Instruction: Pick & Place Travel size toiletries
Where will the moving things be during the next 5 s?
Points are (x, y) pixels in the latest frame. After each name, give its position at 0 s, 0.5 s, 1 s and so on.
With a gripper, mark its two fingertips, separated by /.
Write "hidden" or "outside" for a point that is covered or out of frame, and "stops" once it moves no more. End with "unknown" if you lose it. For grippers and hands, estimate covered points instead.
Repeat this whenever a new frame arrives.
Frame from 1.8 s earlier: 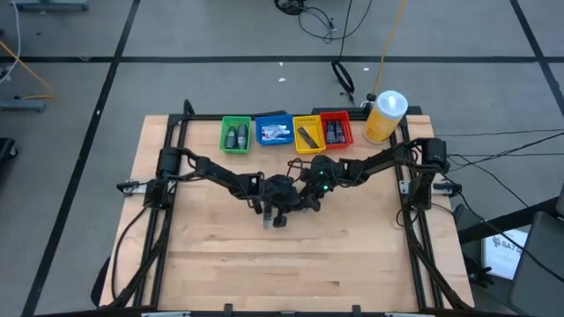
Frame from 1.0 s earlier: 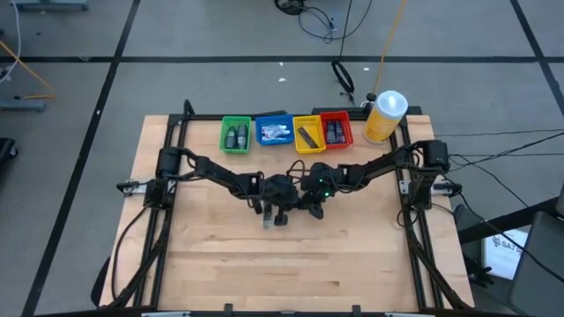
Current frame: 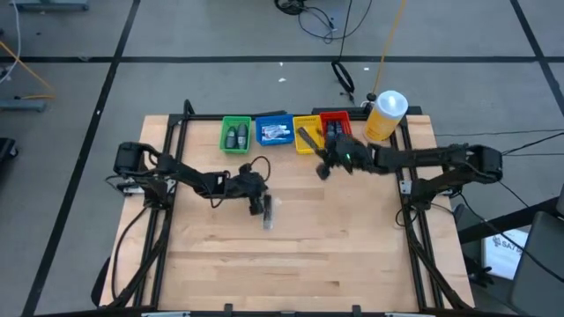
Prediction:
black comb in wrapper: (312, 146) (309, 127) (307, 134) stops
black comb in wrapper: (257, 200) (257, 200) (257, 200) (256, 200) (255, 198) (263, 199) (272, 200) (282, 200) (290, 197) stops
comb in shiny wrapper: (268, 212) (268, 212) (268, 212) (268, 212) (268, 212) (270, 214) (273, 216) (278, 218) stops
robot's left gripper: (269, 188)/(269, 188) (268, 181)/(268, 182) (268, 182)/(268, 183) (267, 181)/(267, 183) (252, 196)/(253, 197) (246, 189)/(247, 190) (282, 198)/(282, 199) (288, 205)/(288, 206) (279, 197)/(280, 198) (288, 201)/(288, 202) (291, 202)/(291, 203)
robot's right gripper: (316, 152)/(316, 152) (317, 137)/(317, 137) (311, 142)/(312, 141) (302, 140)/(306, 133) (298, 213)/(297, 204) (295, 216)/(294, 208) (295, 216)/(294, 207) (294, 207)/(295, 199) (296, 198)/(298, 191) (303, 200)/(305, 193) (301, 199)/(303, 190)

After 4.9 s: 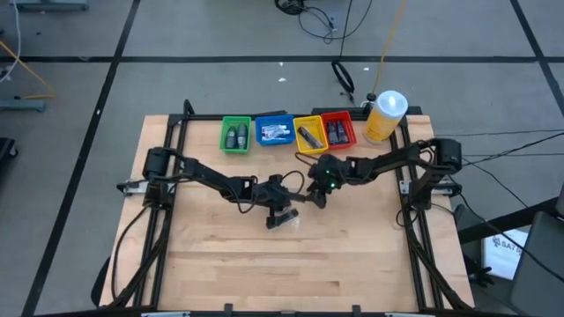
black comb in wrapper: (293, 197) (295, 196) (296, 194) (298, 188) (303, 163) (309, 135) stops
robot's left gripper: (291, 203)/(291, 204) (290, 198)/(290, 199) (292, 198)/(292, 200) (292, 199)/(292, 200) (282, 200)/(282, 201) (281, 194)/(281, 195) (281, 194)/(281, 195) (281, 194)/(281, 195) (282, 199)/(282, 200) (272, 203)/(272, 204) (246, 210)/(246, 211)
robot's right gripper: (302, 199)/(305, 191) (300, 201)/(302, 192) (301, 203)/(303, 195) (304, 196)/(304, 196) (308, 169)/(308, 169) (314, 133)/(314, 133) (308, 139)/(309, 138) (301, 133)/(305, 128) (290, 181)/(291, 172) (304, 204)/(304, 195) (300, 213)/(300, 204)

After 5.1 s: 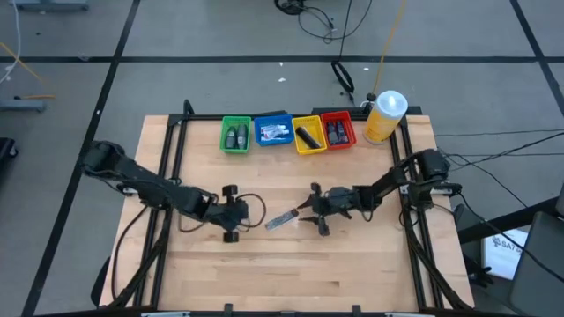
comb in shiny wrapper: (282, 219) (281, 218) (282, 215) (287, 214) (294, 188) (300, 155) (306, 131) (307, 136) stops
robot's left gripper: (248, 214)/(248, 215) (276, 212)/(276, 213) (284, 213)/(284, 214) (284, 213)/(284, 214) (269, 187)/(269, 188) (270, 183)/(270, 185) (270, 183)/(271, 184) (270, 183)/(271, 184) (270, 183)/(271, 184) (259, 173)/(259, 175) (231, 167)/(231, 169)
robot's right gripper: (297, 218)/(296, 209) (296, 223)/(290, 209) (293, 216)/(288, 204) (295, 209)/(294, 204) (302, 189)/(303, 188) (309, 128)/(309, 128) (307, 136)/(308, 136) (309, 141)/(310, 140) (308, 130)/(312, 124) (318, 183)/(318, 177) (324, 182)/(325, 177)

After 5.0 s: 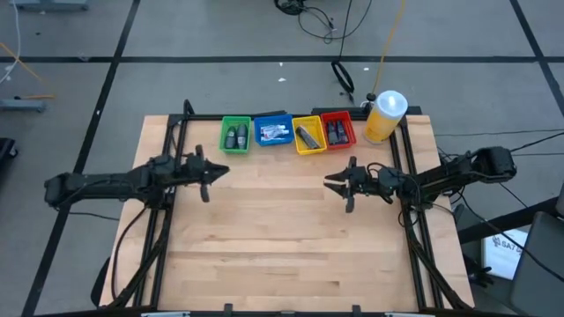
robot's left gripper: (231, 167)/(231, 169) (223, 170)/(223, 171) (222, 175)/(222, 176) (221, 179)/(221, 180) stops
robot's right gripper: (324, 182)/(325, 177) (325, 178)/(326, 173) (325, 178)/(326, 173) (325, 178)/(326, 173) (325, 178)/(326, 173) (325, 178)/(326, 173) (332, 190)/(332, 186) (346, 197)/(346, 192) (355, 199)/(354, 194) (354, 195)/(353, 189) (353, 187)/(353, 181)

